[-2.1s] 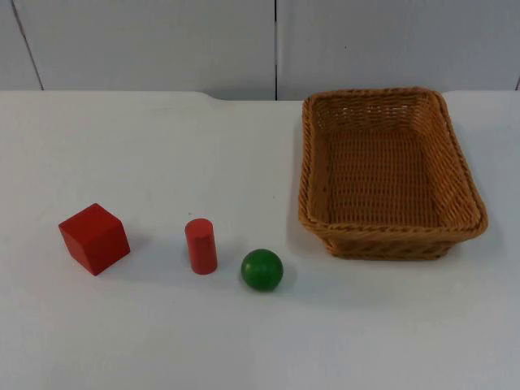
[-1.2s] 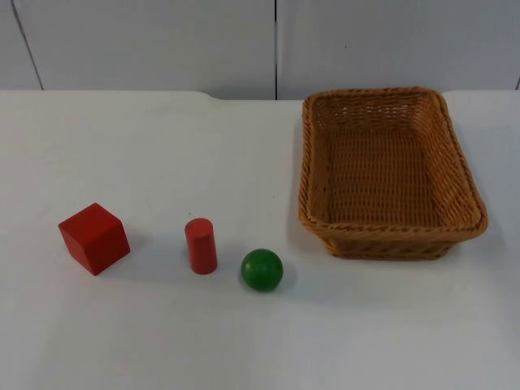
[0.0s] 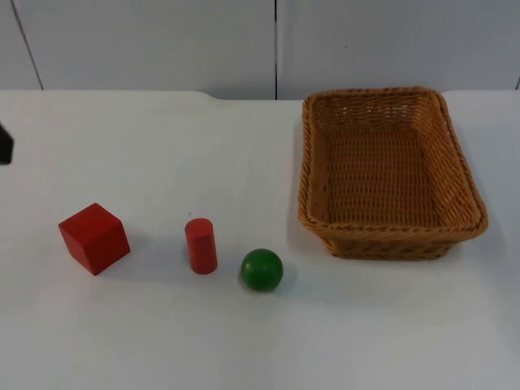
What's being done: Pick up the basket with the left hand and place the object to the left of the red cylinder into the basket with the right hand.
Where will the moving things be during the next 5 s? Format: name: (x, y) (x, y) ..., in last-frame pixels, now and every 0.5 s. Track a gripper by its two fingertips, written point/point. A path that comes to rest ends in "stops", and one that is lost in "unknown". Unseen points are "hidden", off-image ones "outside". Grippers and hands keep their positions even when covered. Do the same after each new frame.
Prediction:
brown wicker basket: (389, 173) (390, 173) (392, 172) (385, 161) (347, 106) (309, 51) hidden hidden (135, 31) (63, 28) (59, 28)
left gripper: (0, 171)/(7, 163) (108, 179)/(141, 178) (216, 187)/(274, 193) (297, 180)/(369, 190) (269, 112)/(315, 118) (240, 45)/(261, 47) outside outside (122, 16)/(134, 16) outside outside
right gripper: outside outside outside outside outside outside outside outside outside (340, 337)/(334, 316) (201, 311)/(209, 281)

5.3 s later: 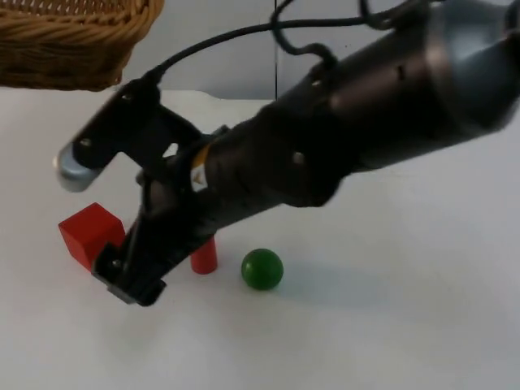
brown wicker basket: (57, 28) (55, 29) (53, 30) (52, 31) (51, 32) (50, 32) (63, 50) (65, 57) (65, 59) (65, 61) (68, 64)
red cube: (94, 238) (94, 238) (86, 245) (93, 279) (140, 339) (258, 225) (278, 1) hidden hidden (112, 7) (127, 16)
right gripper: (119, 296)/(134, 260) (71, 294)/(109, 245) (47, 284)/(92, 237) (74, 296)/(109, 261) (121, 354)/(154, 318) (253, 239)/(276, 199) outside outside outside outside outside

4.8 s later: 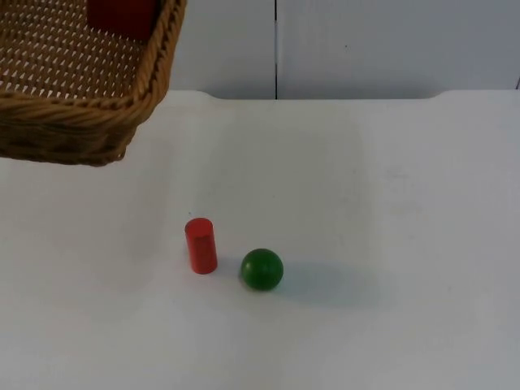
brown wicker basket: (65, 62) (71, 67) (115, 65) (214, 99) (292, 128) (291, 137) (289, 147) stops
red cube: (123, 11) (132, 23) (176, 35) (264, 73) (333, 106) (330, 117) (327, 128) stops
left gripper: outside outside (46, 85)/(58, 83) (153, 116)/(164, 114) (233, 139)/(247, 136) (207, 125)/(246, 117) (180, 112)/(244, 98) (136, 108)/(209, 99) outside outside outside

